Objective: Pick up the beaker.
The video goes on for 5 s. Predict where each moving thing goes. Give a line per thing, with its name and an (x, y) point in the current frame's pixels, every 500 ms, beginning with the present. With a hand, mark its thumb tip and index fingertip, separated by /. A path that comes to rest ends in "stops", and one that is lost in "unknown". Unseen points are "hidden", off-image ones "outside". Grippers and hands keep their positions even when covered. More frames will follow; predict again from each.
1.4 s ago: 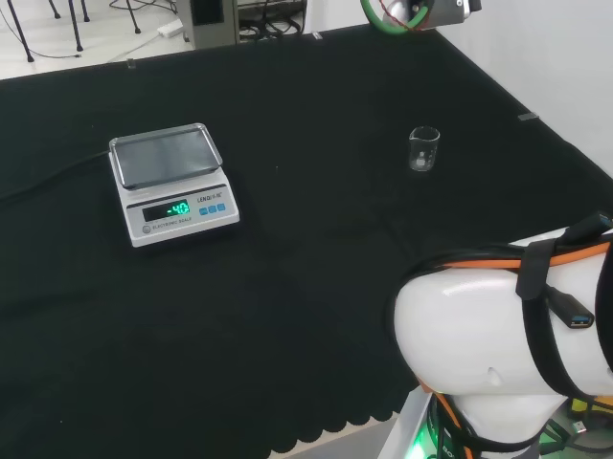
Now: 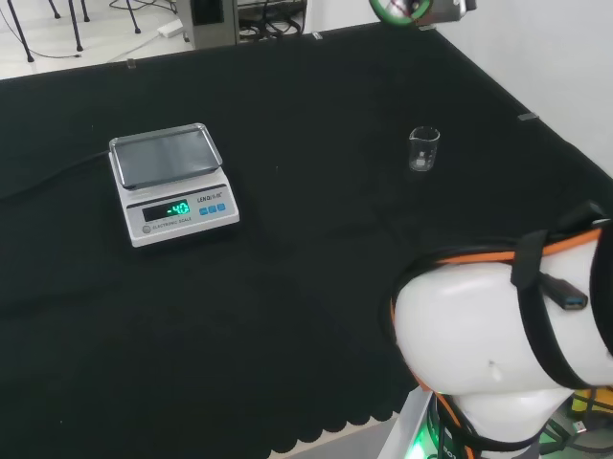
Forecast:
white and grey robot hand: outside (326, 13)/(343, 0) (339, 25)/(354, 0) (354, 39)/(366, 10) (369, 54)/(378, 23) (382, 71)/(388, 36) (388, 103)/(393, 56) (390, 122)/(396, 81) (406, 142)/(412, 103) (414, 129)/(423, 89) (412, 135)/(420, 92)

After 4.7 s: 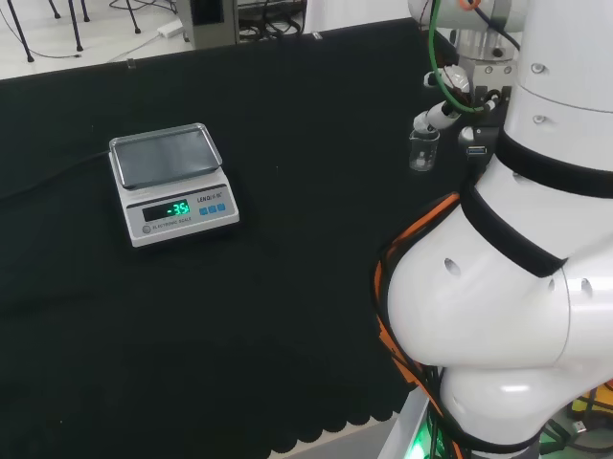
small clear glass beaker: (423, 149) (423, 149) (423, 149) (423, 149) (423, 149) (423, 149) (422, 148) (421, 142) (421, 133) (420, 120) (417, 117)
white and grey robot hand: (418, 124)/(427, 83) (409, 142)/(416, 97) (405, 146)/(411, 102) (406, 142)/(409, 102) (410, 154)/(411, 118) (411, 156)/(411, 131) (412, 153)/(411, 133) (412, 146)/(411, 127) (412, 136)/(411, 116) (410, 122)/(408, 103) (407, 119)/(405, 99)

